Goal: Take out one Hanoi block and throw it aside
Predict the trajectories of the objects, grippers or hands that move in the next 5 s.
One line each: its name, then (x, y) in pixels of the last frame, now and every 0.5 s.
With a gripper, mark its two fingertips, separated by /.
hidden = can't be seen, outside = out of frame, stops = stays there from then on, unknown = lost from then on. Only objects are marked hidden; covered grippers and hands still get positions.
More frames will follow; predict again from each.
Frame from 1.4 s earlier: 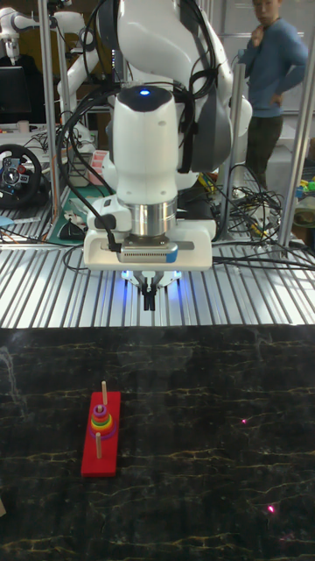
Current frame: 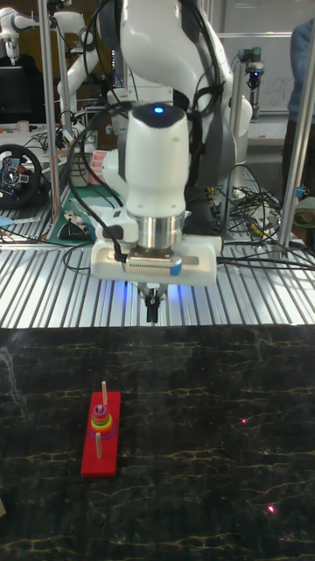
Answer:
robot gripper: (149, 322)/(155, 322) (143, 338)/(148, 338) (136, 353)/(141, 353) (132, 362)/(137, 362) (128, 367)/(133, 367) (127, 371)/(132, 371) (132, 372)/(138, 372) (130, 376)/(136, 376) (128, 379)/(134, 379) (124, 385)/(129, 385) (116, 394)/(122, 394)

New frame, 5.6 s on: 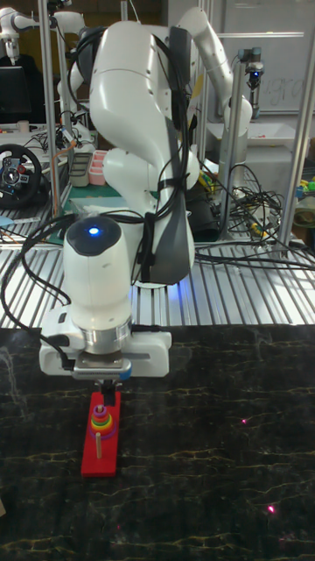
robot gripper: (107, 405)/(113, 405) (102, 411)/(108, 411) (99, 413)/(105, 413) (98, 413)/(104, 413) (98, 414)/(104, 414) (95, 415)/(105, 414) (90, 415)/(108, 414) (85, 416)/(113, 414) (77, 416)/(120, 414) (74, 419)/(123, 416) (75, 420)/(123, 417)

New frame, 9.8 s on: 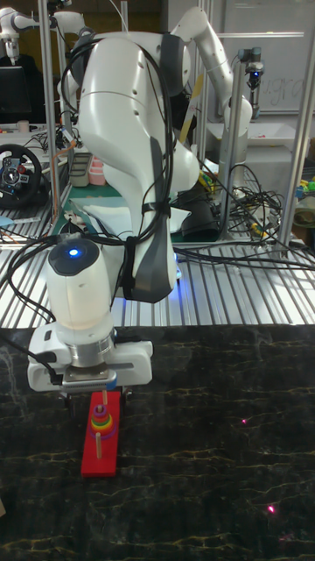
robot gripper: (72, 417)/(122, 414) (72, 417)/(122, 414) (77, 417)/(117, 414) (86, 416)/(109, 415) (91, 416)/(105, 415) stops

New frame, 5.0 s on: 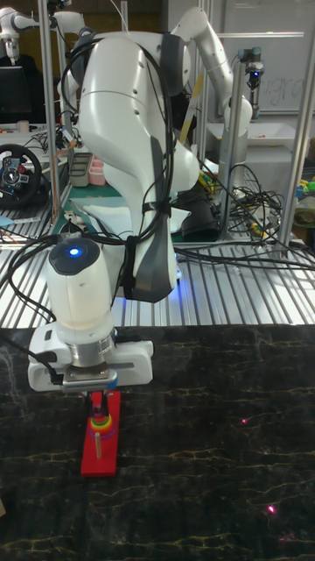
small purple ring: (98, 411) (98, 409) (96, 403) (92, 390) (88, 378) (80, 382) (69, 391) (67, 397) (64, 404) (62, 409) (62, 409)
robot gripper: (91, 416)/(105, 415) (91, 414)/(105, 413) (89, 408)/(103, 407) (85, 396)/(99, 395) (81, 383)/(96, 382) (72, 388)/(87, 387) (62, 397)/(77, 396) (60, 403)/(74, 402) (57, 410)/(72, 408) (55, 415)/(69, 413) (55, 415)/(69, 414)

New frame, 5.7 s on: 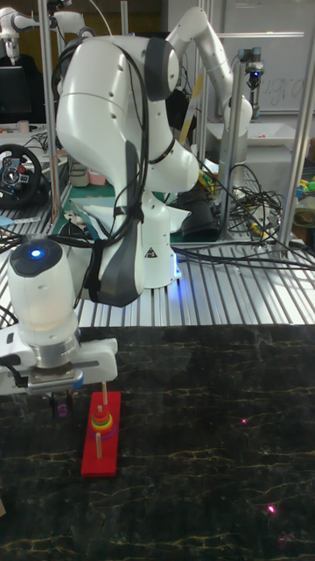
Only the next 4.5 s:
small purple ring: (62, 410) (63, 411) (63, 412) (63, 414) (63, 414) (62, 414) (62, 414) (63, 415) (69, 422) (74, 428)
robot gripper: (55, 416)/(69, 415) (55, 417)/(70, 416) (55, 418)/(70, 417) (56, 420)/(70, 418) (55, 420)/(70, 418) (55, 420)/(69, 418) (55, 420)/(69, 418) (54, 420)/(70, 418) (51, 420)/(74, 417) (48, 420)/(77, 417)

